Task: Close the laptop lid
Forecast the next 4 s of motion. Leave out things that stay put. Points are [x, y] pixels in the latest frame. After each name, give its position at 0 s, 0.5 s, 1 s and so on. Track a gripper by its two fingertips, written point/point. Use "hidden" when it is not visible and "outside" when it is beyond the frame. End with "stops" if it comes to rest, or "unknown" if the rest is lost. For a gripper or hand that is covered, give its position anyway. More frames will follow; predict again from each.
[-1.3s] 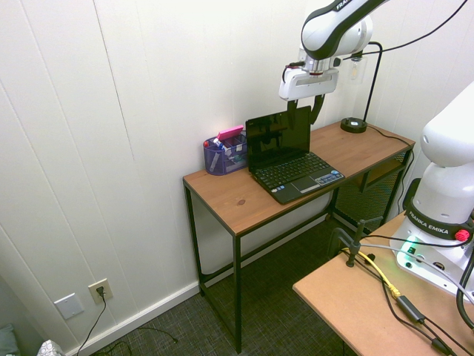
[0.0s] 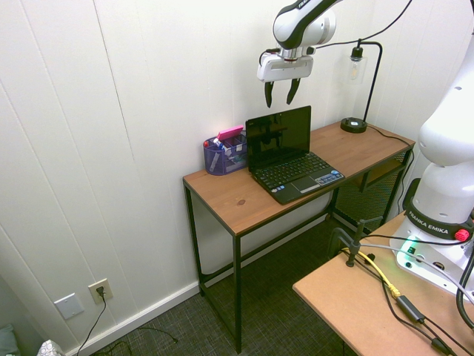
black laptop: [289, 156] [289, 156] [289, 156] [289, 156] [289, 156] [290, 157] [293, 161] [295, 167] [297, 173]
robot gripper: [269, 108]/[288, 105] [263, 113]/[280, 111] [261, 118]/[273, 117] [264, 123]/[270, 122] [268, 128]/[270, 127] [273, 134]/[275, 133] [277, 143]/[280, 143] [282, 154]/[284, 153] [286, 164]/[288, 163]

